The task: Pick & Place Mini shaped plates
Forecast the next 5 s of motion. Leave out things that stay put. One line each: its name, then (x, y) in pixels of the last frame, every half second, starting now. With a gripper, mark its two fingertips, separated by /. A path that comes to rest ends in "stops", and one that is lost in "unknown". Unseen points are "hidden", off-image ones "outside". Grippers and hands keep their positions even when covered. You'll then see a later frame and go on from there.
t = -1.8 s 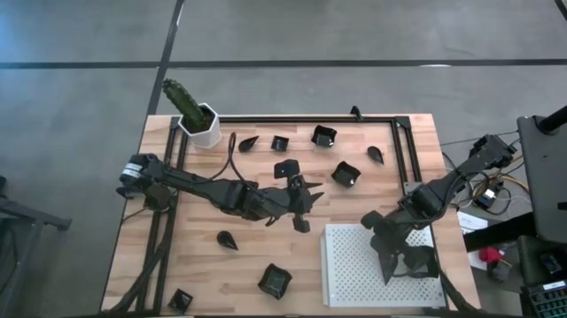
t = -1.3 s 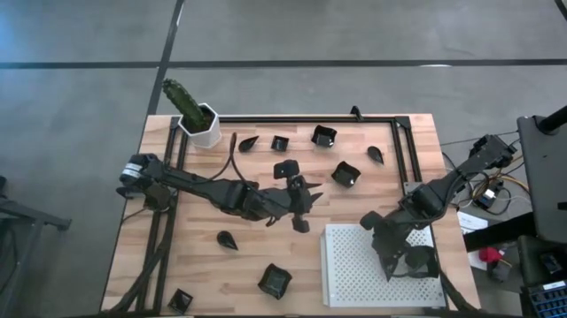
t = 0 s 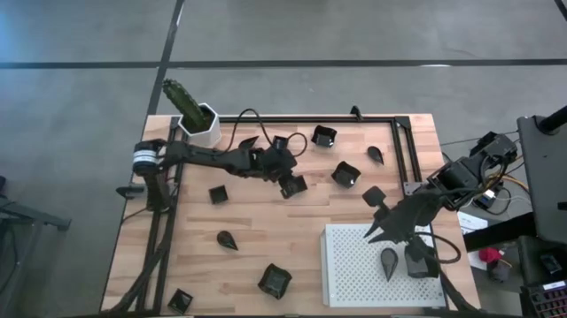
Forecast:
black square mini plate: (298, 185) (298, 185) (299, 184) (301, 183) (304, 180) (310, 176) (320, 172) (330, 196) (335, 236) (344, 254) (348, 257)
robot's left gripper: (292, 172)/(294, 177) (291, 171)/(294, 176) (293, 175)/(296, 179) (295, 176)/(295, 177) (299, 175)/(299, 175) (306, 170)/(306, 170) (316, 164)/(316, 164) (329, 188)/(329, 188) (332, 229)/(332, 229) (341, 248)/(341, 248) (346, 250)/(346, 250)
robot's right gripper: (369, 242)/(366, 238) (369, 241)/(366, 238) (368, 240)/(365, 236) (369, 239)/(366, 236) (368, 237)/(365, 234) (368, 237)/(365, 234) (370, 233)/(367, 229) (375, 227)/(373, 224) (376, 216)/(374, 213) stops

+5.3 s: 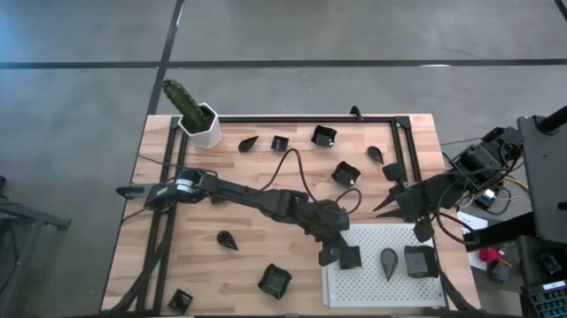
black wavy square bowl: (275, 281) (275, 281) (275, 281) (275, 281) (275, 281) (275, 281) (275, 281) (275, 281) (276, 280) (277, 280) (289, 246)
robot's left gripper: (346, 249)/(346, 249) (346, 248)/(346, 248) (347, 248)/(347, 248) (347, 244)/(347, 248) (345, 236)/(344, 240) (309, 236)/(308, 241) (289, 263)/(287, 267) (277, 262)/(275, 265) (273, 263)/(272, 267) (273, 265)/(273, 265) (282, 233)/(282, 233)

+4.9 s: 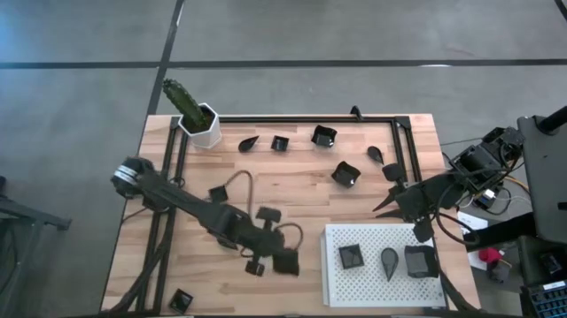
black wavy square bowl: (286, 261) (300, 186) (314, 171) (326, 159) (328, 161) (330, 163) (331, 163) (335, 156) (358, 194) (381, 226) (406, 240)
robot's left gripper: (280, 247)/(280, 247) (286, 181)/(286, 181) (300, 157)/(300, 157) (308, 156)/(308, 156) (312, 159)/(312, 159) (314, 164)/(314, 164) (314, 164)/(314, 164) (311, 161)/(315, 168) (305, 168)/(309, 175) (304, 168)/(308, 175) (309, 177)/(312, 185)
robot's right gripper: (375, 217)/(374, 213) (363, 197)/(363, 193) (346, 184)/(346, 180) (339, 171)/(340, 167) (338, 160)/(339, 157) (338, 159)/(339, 156) (339, 157)/(339, 157) (347, 149)/(347, 149) (361, 165)/(361, 165) (380, 218)/(380, 218) (408, 230)/(408, 230)

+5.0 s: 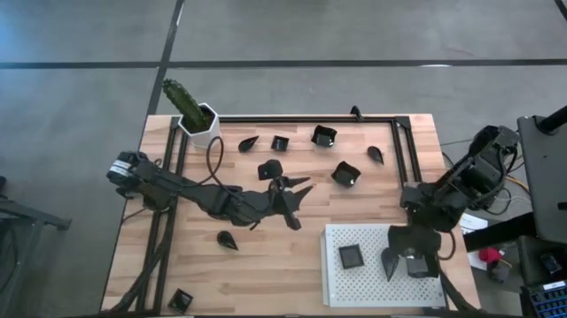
black wavy square bowl: (406, 240) (421, 261) stops
robot's left gripper: (309, 177)/(312, 185) (309, 177)/(311, 184) (313, 186)/(314, 194) (315, 194)/(316, 202) (315, 194)/(316, 202) (315, 194)/(316, 202) (304, 196)/(304, 204) (264, 191)/(266, 198) (228, 183)/(232, 188) (218, 191)/(222, 195) (219, 196)/(223, 200)
robot's right gripper: (408, 230)/(408, 230) (422, 247)/(422, 247) (420, 247)/(420, 247) (422, 248)/(422, 248) (421, 247)/(421, 247) (422, 250)/(422, 244) (416, 245)/(415, 242) (390, 219)/(390, 219) (383, 206)/(383, 206) stops

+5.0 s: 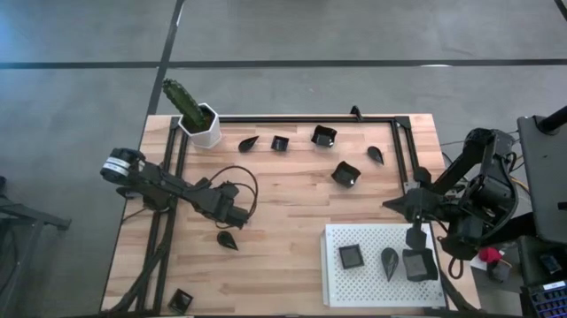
robot's left gripper: (219, 196)/(223, 200) (219, 197)/(223, 201) (220, 197)/(223, 201) (217, 195)/(220, 199) (224, 198)/(224, 198) (256, 194)/(256, 194) (290, 196)/(290, 196) (296, 200)/(296, 200) (295, 202)/(295, 202) (297, 199)/(298, 202) (288, 183)/(289, 186)

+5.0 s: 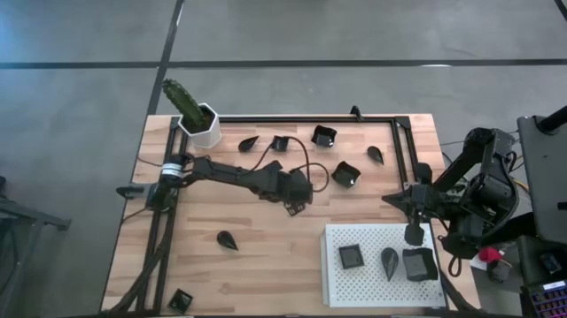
black square mini plate: hidden hidden (297, 195) (297, 195) (297, 195) (297, 195) (297, 195) (299, 194) (300, 194) (309, 203) (328, 226)
robot's left gripper: (288, 183)/(289, 186) (284, 185)/(285, 188) (265, 180)/(267, 183) (251, 174)/(252, 177) stops
robot's right gripper: (382, 198)/(382, 198) (378, 177)/(378, 177) (340, 172)/(340, 172) (318, 183)/(318, 183) (304, 192)/(304, 191) (300, 189)/(301, 183) (298, 189)/(299, 184) (298, 189)/(299, 185) (298, 187)/(298, 187) (312, 194)/(312, 194) (342, 227)/(342, 227)

